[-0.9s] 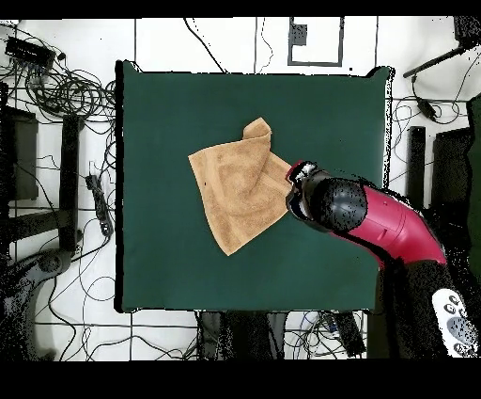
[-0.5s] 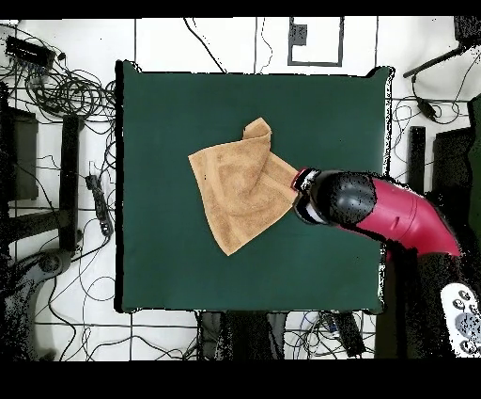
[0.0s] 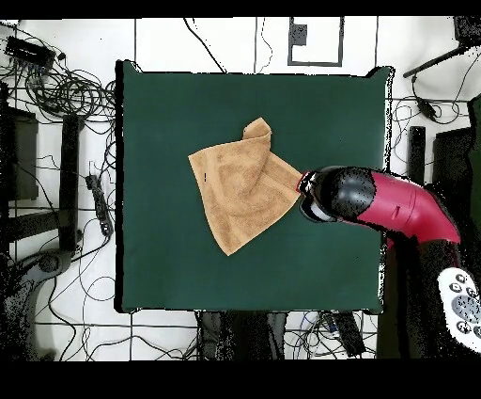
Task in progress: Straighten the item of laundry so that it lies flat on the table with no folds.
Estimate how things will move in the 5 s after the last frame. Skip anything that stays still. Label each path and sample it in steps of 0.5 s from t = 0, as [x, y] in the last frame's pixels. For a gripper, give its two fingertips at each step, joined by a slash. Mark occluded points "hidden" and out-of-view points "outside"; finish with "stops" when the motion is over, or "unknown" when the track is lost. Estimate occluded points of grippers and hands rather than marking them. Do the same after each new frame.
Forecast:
orange towel: [241, 189] [241, 189] [241, 189] [241, 189] [241, 189] [241, 189] [241, 189] [241, 189] [241, 189] [243, 190] [253, 190]
gripper: [313, 188]/[327, 197] [310, 188]/[323, 197] [299, 186]/[312, 194] [293, 175]/[306, 182] [292, 175]/[305, 181] [288, 178]/[300, 185] [288, 179]/[300, 186] [291, 181]/[291, 181] [291, 181]/[291, 181] [295, 189]/[295, 189] [310, 202]/[310, 202]

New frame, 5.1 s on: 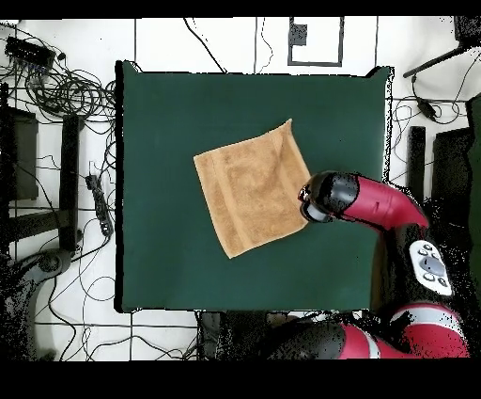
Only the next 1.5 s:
orange towel: [255, 190] [271, 193] stops
gripper: [315, 204]/[315, 204] [333, 213]/[333, 213] [333, 214]/[345, 223] [336, 209]/[349, 218]

